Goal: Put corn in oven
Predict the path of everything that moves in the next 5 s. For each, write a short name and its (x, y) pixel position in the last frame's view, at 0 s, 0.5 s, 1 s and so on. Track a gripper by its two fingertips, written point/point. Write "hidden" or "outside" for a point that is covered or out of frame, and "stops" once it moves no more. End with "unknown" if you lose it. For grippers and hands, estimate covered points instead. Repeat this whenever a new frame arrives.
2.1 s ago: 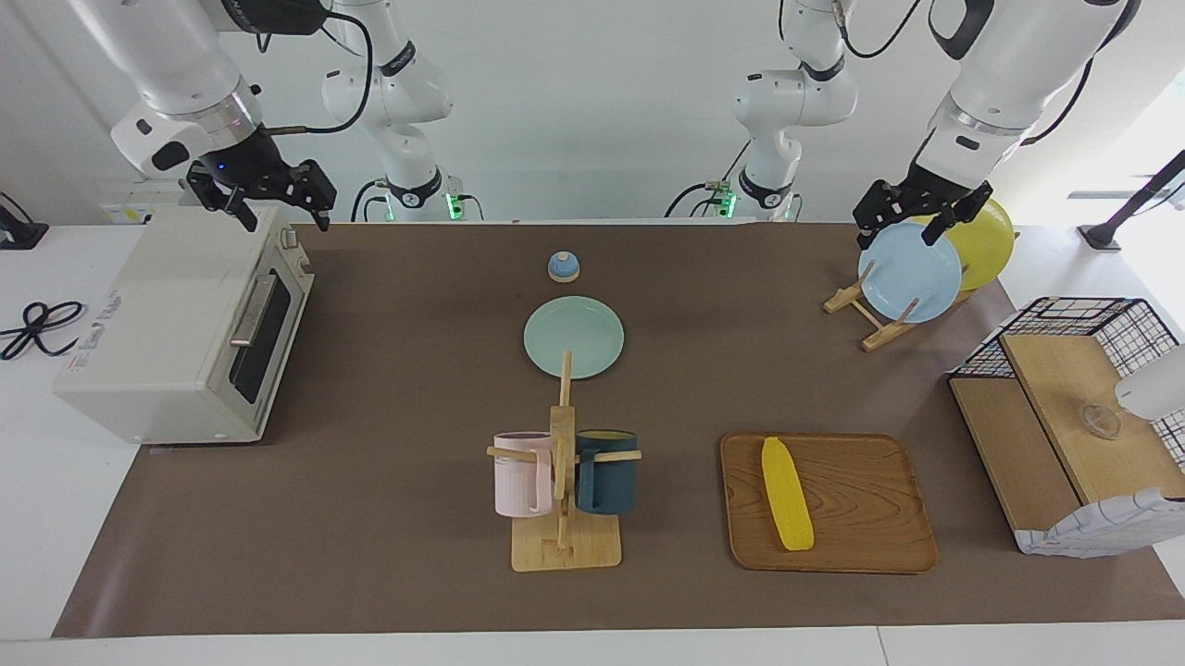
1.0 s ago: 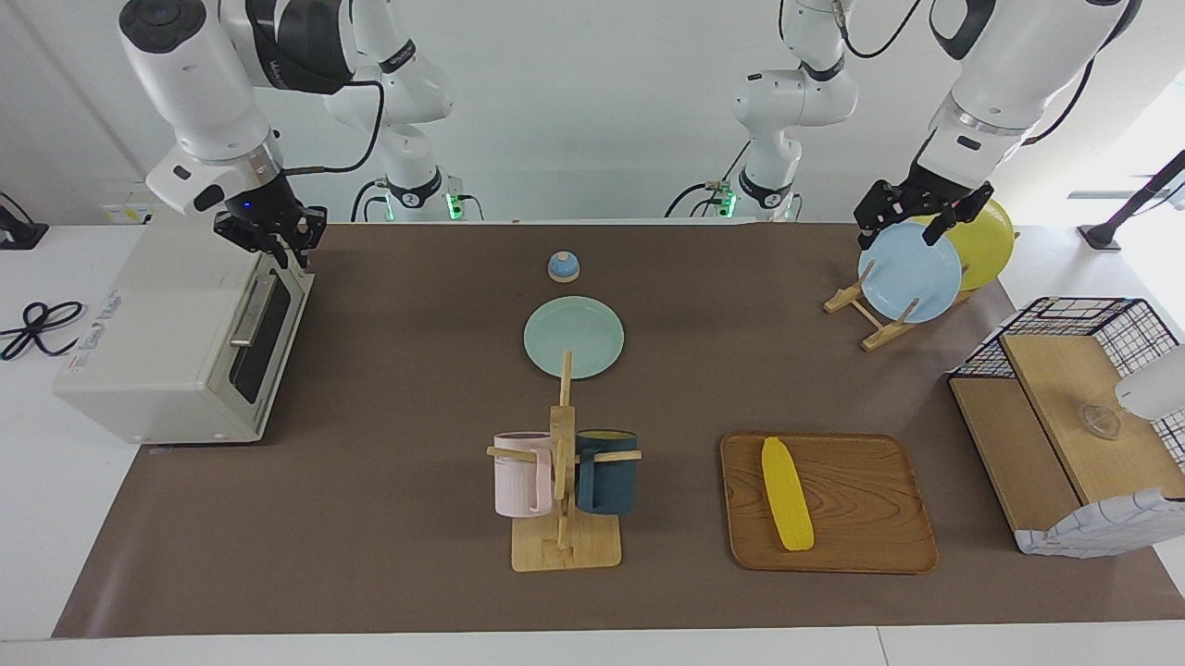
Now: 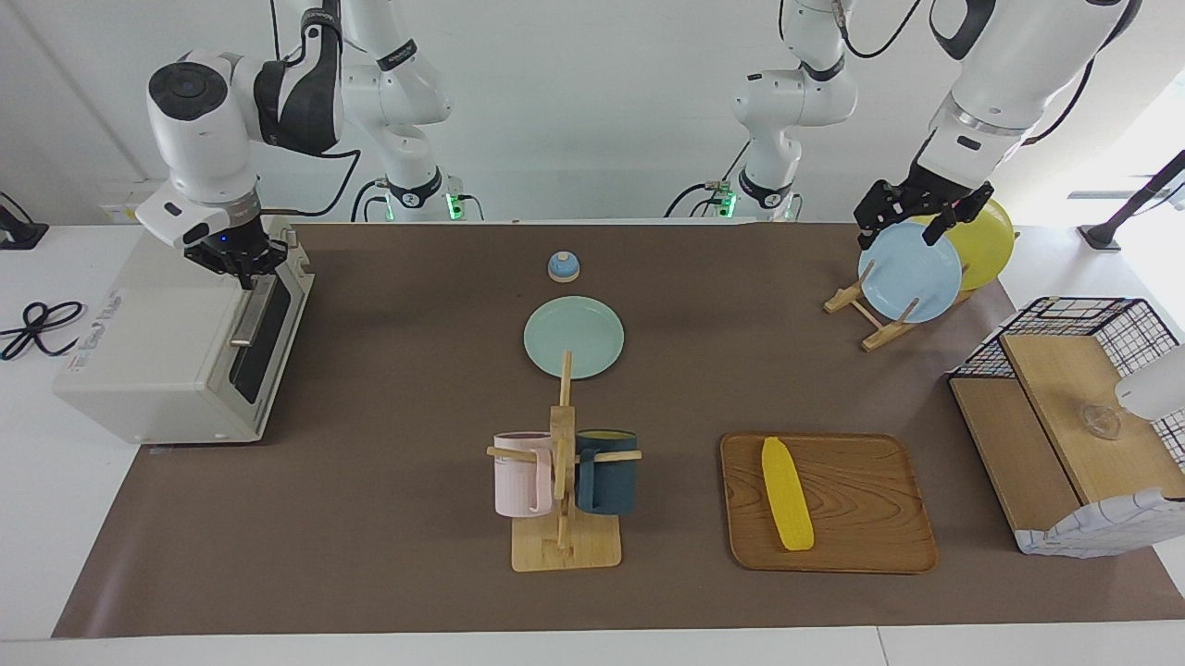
oven door with glass window: (265, 340) (265, 340) (265, 340) (269, 341) (280, 344) (293, 349) (304, 354) (311, 358) (320, 363) stops
robot's left gripper: (868, 244)/(928, 239) (868, 244)/(928, 239) (870, 261)/(930, 257) (822, 335)/(878, 334) (765, 407)/(819, 407) (761, 456)/(815, 453) (773, 477)/(827, 474) (767, 493)/(821, 490) (764, 504)/(818, 502) (765, 503)/(818, 504) (774, 508)/(806, 508)
robot's right gripper: (245, 285)/(246, 285) (249, 292)/(250, 292) (252, 299)/(252, 299) (270, 302)/(271, 302) (300, 311)/(301, 311) (337, 332)/(338, 332) (354, 349)/(354, 349) (362, 356)/(363, 356) (373, 369)/(374, 369) stops

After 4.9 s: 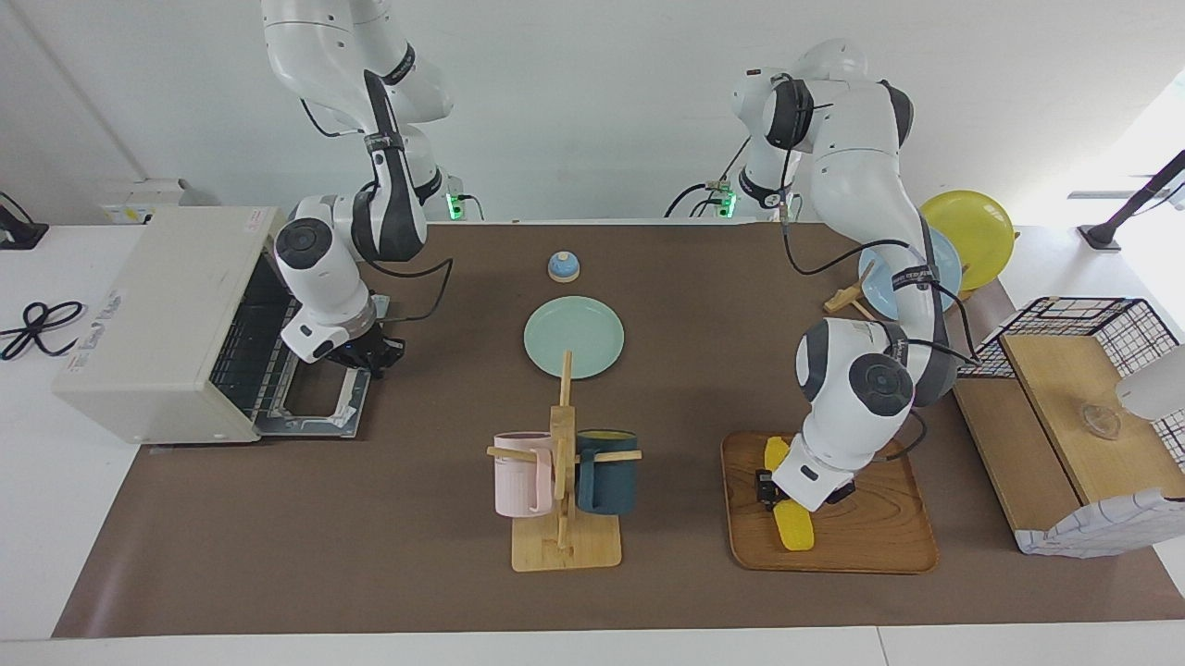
yellow corn cob: (789, 492) (794, 470) (772, 406) (694, 333) (622, 317) (586, 323) (580, 329) stops
robot's left gripper: (774, 508)/(806, 508) (780, 494)/(813, 494) (776, 421)/(809, 417) (678, 348)/(708, 342) (603, 330)/(632, 327) (570, 338)/(598, 337) (561, 345)/(588, 346) (561, 344)/(593, 346) (557, 339)/(604, 342) (600, 316)/(650, 316) (696, 319)/(750, 317)
robot's right gripper: (378, 375)/(378, 375) (399, 374)/(400, 374) (402, 343)/(402, 343) (384, 266)/(384, 266) (370, 227)/(370, 227) (369, 233)/(370, 233) (370, 243)/(384, 242) (350, 240)/(400, 237) (351, 240)/(399, 238) (381, 241)/(413, 239) (467, 232)/(497, 231)

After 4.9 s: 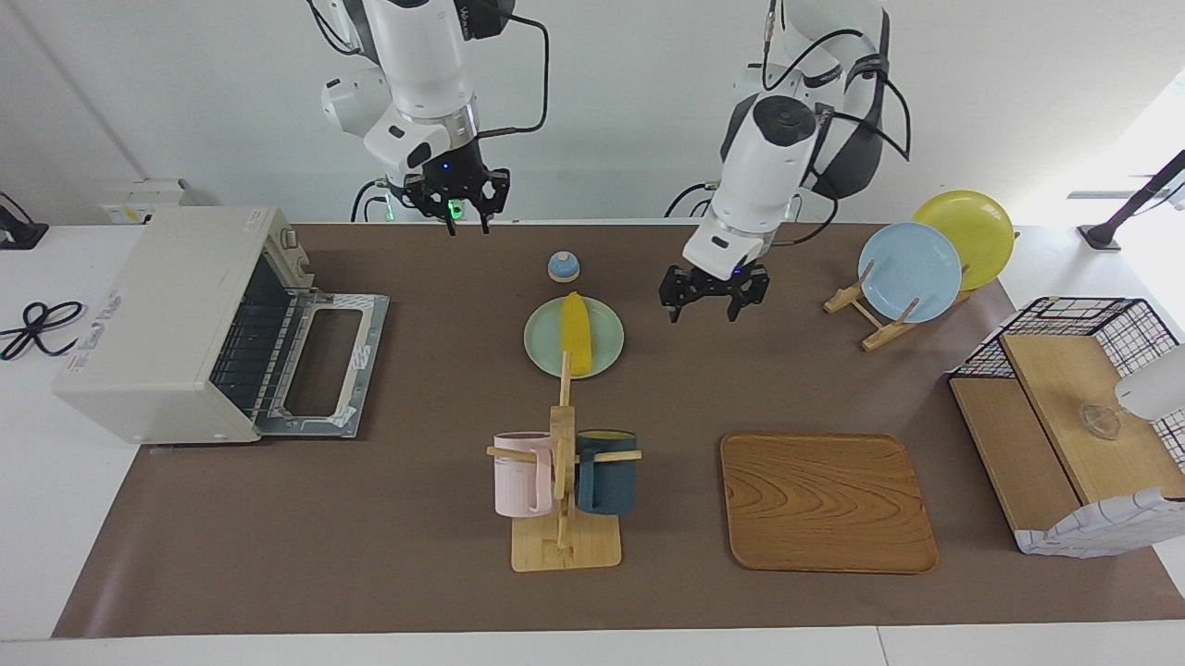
yellow corn cob: (576, 333) (576, 333) (576, 333) (576, 333) (573, 331) (558, 318) (518, 316) (416, 317) (344, 339) (314, 343) (286, 346)
pale green plate: (574, 337) (574, 337) (574, 337) (574, 337) (571, 334) (555, 320) (512, 318) (413, 319) (346, 339) (315, 343) (285, 346)
robot's left gripper: (674, 321)/(727, 319) (793, 293)/(849, 290) (865, 272)/(924, 270) (873, 242)/(932, 240) (865, 252)/(925, 252) (866, 256)/(928, 256) (865, 254)/(926, 254) stops
robot's right gripper: (452, 231)/(483, 229) (577, 254)/(605, 255) (631, 318)/(655, 319) (615, 334)/(637, 335) (615, 334)/(619, 335) (599, 325)/(600, 325) (566, 319)/(567, 319) (472, 312)/(473, 312) (403, 334)/(404, 334) (356, 343)/(358, 343) (343, 339)/(345, 339)

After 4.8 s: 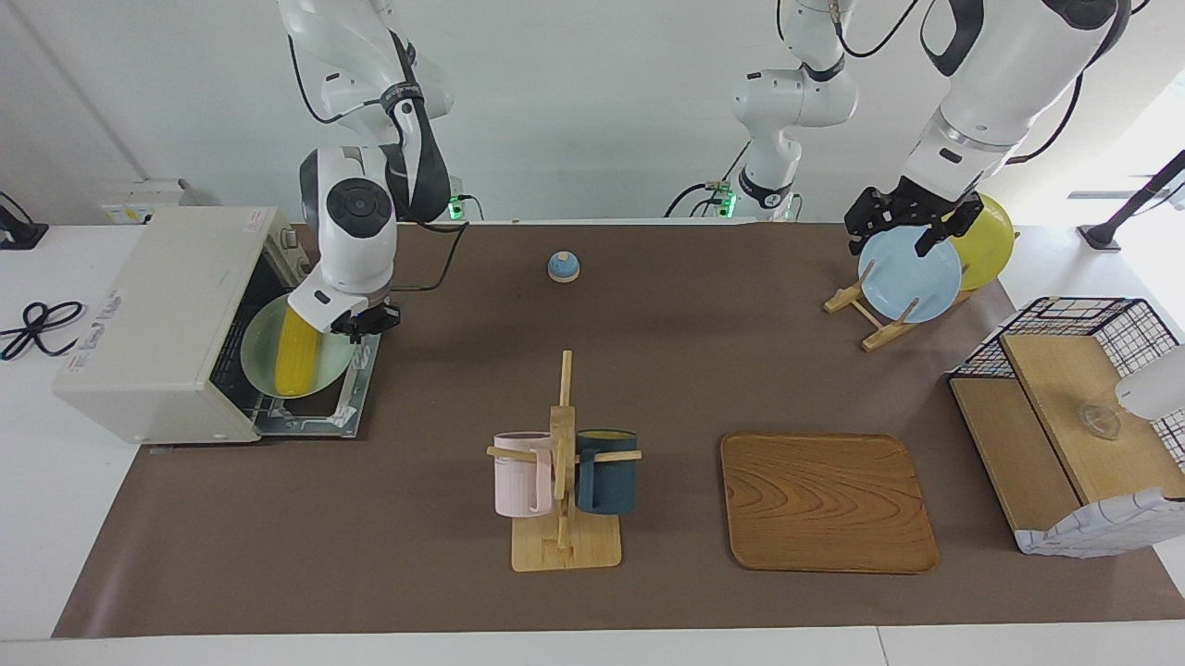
yellow corn cob: (298, 346) (258, 348) (250, 344) (251, 342) (263, 342) stops
pale green plate: (296, 346) (262, 348) stops
robot's right gripper: (353, 340)/(354, 340) (316, 341)/(317, 341) (307, 342)/(308, 342) (290, 338)/(321, 338) (292, 338)/(328, 338) (302, 340)/(335, 339) (384, 341)/(386, 341) (407, 342)/(407, 342) (406, 337)/(407, 337) (394, 334)/(395, 334) (386, 334)/(386, 334)

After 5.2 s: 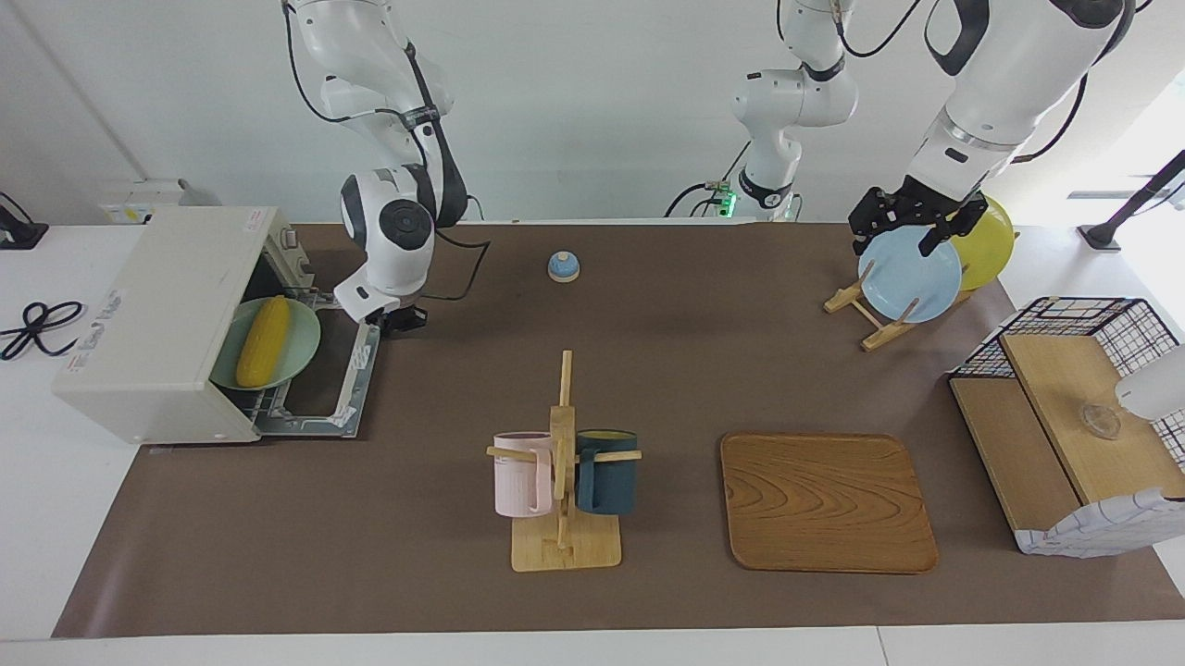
yellow corn cob: (263, 342) (248, 340) (232, 337) hidden hidden hidden hidden hidden hidden hidden hidden
pale green plate: (265, 342) (249, 340) (234, 337) hidden hidden hidden hidden hidden hidden hidden hidden
oven door with glass window: (324, 364) (308, 355) (292, 346) (270, 341) stops
robot's right gripper: (384, 334)/(384, 334) (367, 319)/(368, 320) (320, 301)/(321, 301) (249, 285)/(249, 285) (250, 285)/(250, 285) (243, 277)/(244, 277) (243, 259)/(243, 259) (279, 240)/(285, 241) (259, 236)/(314, 236) (270, 240)/(336, 242) (266, 243)/(332, 246)

